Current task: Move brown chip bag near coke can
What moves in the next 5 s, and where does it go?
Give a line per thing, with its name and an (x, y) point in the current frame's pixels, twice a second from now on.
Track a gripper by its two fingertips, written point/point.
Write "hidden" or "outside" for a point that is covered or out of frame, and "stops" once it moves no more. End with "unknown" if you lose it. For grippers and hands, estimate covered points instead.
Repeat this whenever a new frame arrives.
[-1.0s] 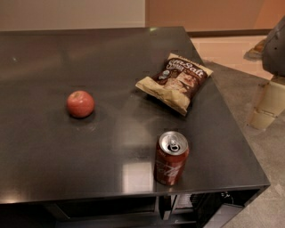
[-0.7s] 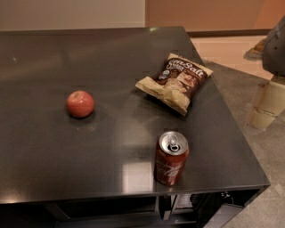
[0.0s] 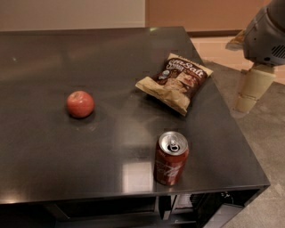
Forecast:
brown chip bag: (176, 82) (176, 82) (176, 82) (176, 82) (176, 82) (176, 82) (177, 80) (178, 86) (179, 92) (182, 98) (181, 105)
robot gripper: (227, 47)/(236, 115) (205, 46)/(218, 106) (185, 49)/(204, 101) (171, 57)/(196, 104) (163, 65)/(193, 109) (162, 78)/(186, 107) (168, 87)/(180, 102) (175, 92)/(181, 97) (179, 95)/(184, 100) (185, 100)/(190, 105) (185, 108)/(191, 112)

